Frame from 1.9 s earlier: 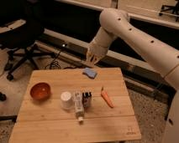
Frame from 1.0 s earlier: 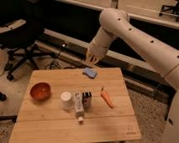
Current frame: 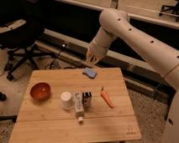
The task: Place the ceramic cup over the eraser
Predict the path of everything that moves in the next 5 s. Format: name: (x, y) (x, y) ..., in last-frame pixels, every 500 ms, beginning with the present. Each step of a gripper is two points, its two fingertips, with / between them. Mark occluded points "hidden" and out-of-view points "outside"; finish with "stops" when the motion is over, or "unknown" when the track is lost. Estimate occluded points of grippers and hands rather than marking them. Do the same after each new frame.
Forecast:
robot's right gripper: (89, 66)/(86, 64) (89, 66)/(86, 64) (86, 71)/(84, 70) (76, 83)/(70, 80) (76, 88)/(58, 83) (77, 91)/(56, 88) (75, 94)/(54, 91) (73, 98)/(53, 96) (74, 101)/(54, 99) (72, 99)/(55, 97) (66, 99)/(60, 98)

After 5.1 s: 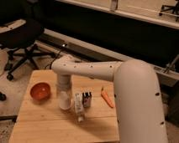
white ceramic cup: (65, 101) (69, 82) (80, 73) (85, 81) (87, 90) (87, 92) (87, 92) (87, 93) (89, 97) (88, 97) (87, 98)
robot's right gripper: (64, 98)/(61, 98) (66, 79)/(64, 79) (78, 71)/(76, 71) (83, 78)/(82, 78) (84, 88)/(83, 87) (84, 90)/(83, 90) (84, 87)/(82, 87) (84, 92)/(83, 92) (86, 94)/(84, 94) (85, 93)/(84, 93) (84, 95)/(82, 94)

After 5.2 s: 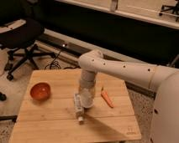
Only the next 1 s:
robot's right gripper: (86, 96)/(80, 95) (93, 97)/(76, 93) (94, 97)/(75, 92)

